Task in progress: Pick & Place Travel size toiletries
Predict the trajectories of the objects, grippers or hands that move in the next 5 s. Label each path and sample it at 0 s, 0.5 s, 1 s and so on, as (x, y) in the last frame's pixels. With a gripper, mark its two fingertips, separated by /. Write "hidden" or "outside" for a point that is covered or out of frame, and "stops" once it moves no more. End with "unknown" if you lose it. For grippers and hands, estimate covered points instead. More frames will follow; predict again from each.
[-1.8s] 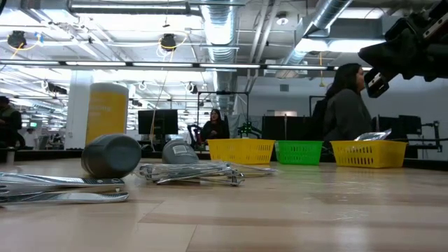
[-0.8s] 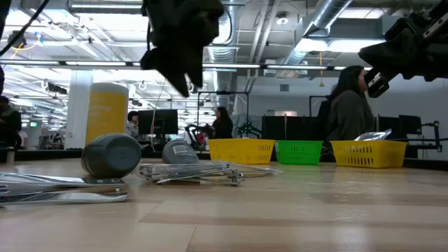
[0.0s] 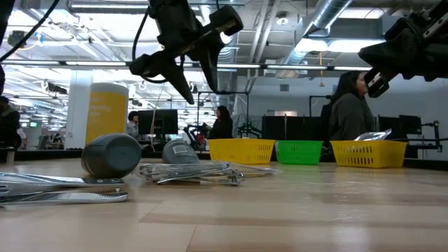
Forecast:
gray bottle with barcode label: (180, 155) (180, 155) (180, 155) (180, 155) (182, 155) (183, 155) (194, 136) (208, 119) (223, 105) (230, 111) hidden
robot's left gripper: (192, 103)/(213, 94) (175, 112)/(208, 98) (153, 141)/(191, 138) (158, 149)/(197, 146) (163, 172)/(203, 168) (168, 172)/(197, 170) (180, 156)/(207, 152) (205, 108)/(225, 100) (228, 95)/(242, 85) (231, 122)/(245, 115) (230, 136)/(246, 129)

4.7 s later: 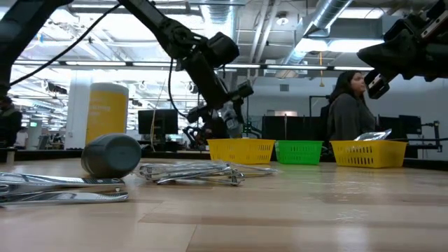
robot's left gripper: (229, 130)/(244, 123) (230, 134)/(247, 126) (243, 78)/(261, 61) (244, 15)/outside (198, 18)/outside (173, 32)/outside (160, 48)/(137, 23) (128, 109)/(94, 104) (121, 145)/(80, 146) (118, 166)/(74, 168) (111, 176)/(83, 178)

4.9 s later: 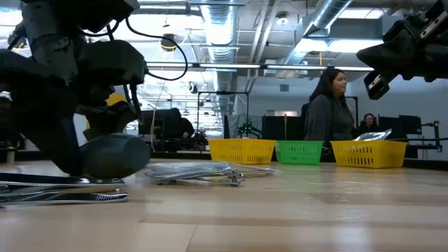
dark gray bottle: (110, 156) (122, 155) (139, 146) (182, 90) (218, 71) (240, 86) (235, 100) (235, 120) (250, 137) (258, 140) (258, 140)
plastic-wrapped metal tool: (188, 171) (207, 170) stops
silver nail clipper: (202, 177) (217, 177) stops
robot's left gripper: (110, 176)/(76, 179) (117, 174)/(99, 173) (128, 163)/(119, 161) (174, 106)/(178, 98) (211, 84)/(221, 76) (238, 103)/(249, 97) (234, 120)/(247, 111) (231, 124)/(244, 113) (234, 121)/(250, 107) (231, 20)/(241, 0) outside
robot's right gripper: (356, 56)/(356, 56) (356, 56)/(356, 56) (356, 56)/(356, 56) (356, 56)/(356, 56) (356, 55)/(356, 55) (356, 55)/(356, 55) (356, 55)/(356, 55) (356, 55)/(356, 55) (356, 55)/(356, 55) (359, 23)/(359, 23) (346, 7)/(337, 20)

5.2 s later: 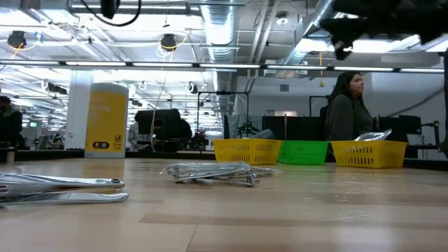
flat clear plastic packet: (242, 170) (242, 170) (242, 170) (242, 170) (242, 170) (241, 151) (239, 132) (236, 106) (243, 90) (281, 116) (294, 132)
robot's right gripper: (329, 7)/(318, 23) (279, 21)/(262, 38) (247, 112)/(229, 114) (251, 181)/(232, 176) (248, 186)/(241, 183) (247, 187)/(245, 186) (235, 153)/(234, 153) (225, 105)/(225, 107) (233, 90)/(235, 91) (276, 119)/(278, 119) (289, 125)/(292, 125)

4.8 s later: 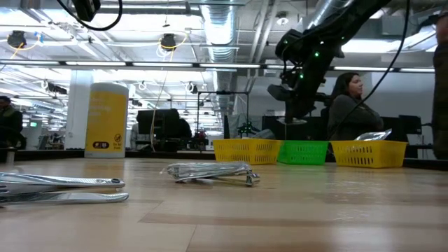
flat clear plastic packet: (292, 121) (300, 153) (300, 158) stops
plastic-wrapped metal tool: (207, 170) (207, 170) (207, 170) (207, 170) (207, 170) (207, 170) (211, 169) (211, 169) (208, 152) (211, 97) (242, 68)
robot's right gripper: (286, 124)/(289, 124) (289, 126)/(297, 126) (258, 103)/(268, 107) (228, 86)/(234, 98) (177, 125)/(185, 130) (169, 163)/(178, 160) (181, 178)/(186, 175) (182, 177)/(184, 176) (179, 161)/(181, 161) (185, 94)/(187, 96) (227, 64)/(228, 66)

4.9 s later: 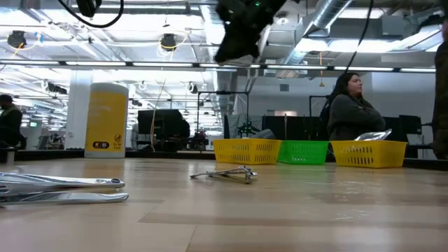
plastic-wrapped metal tool: (234, 62) (270, 90) (301, 127) (303, 138) hidden hidden hidden hidden hidden hidden hidden
robot's right gripper: (216, 64)/(218, 65) (255, 93)/(257, 94) (287, 130)/(290, 130) (292, 137)/(296, 138) (286, 136)/(297, 137) (263, 87)/(270, 94) (245, 54)/(251, 70) (226, 73)/(231, 92) (214, 141)/(220, 143) (216, 158)/(230, 156) (222, 187)/(235, 182)

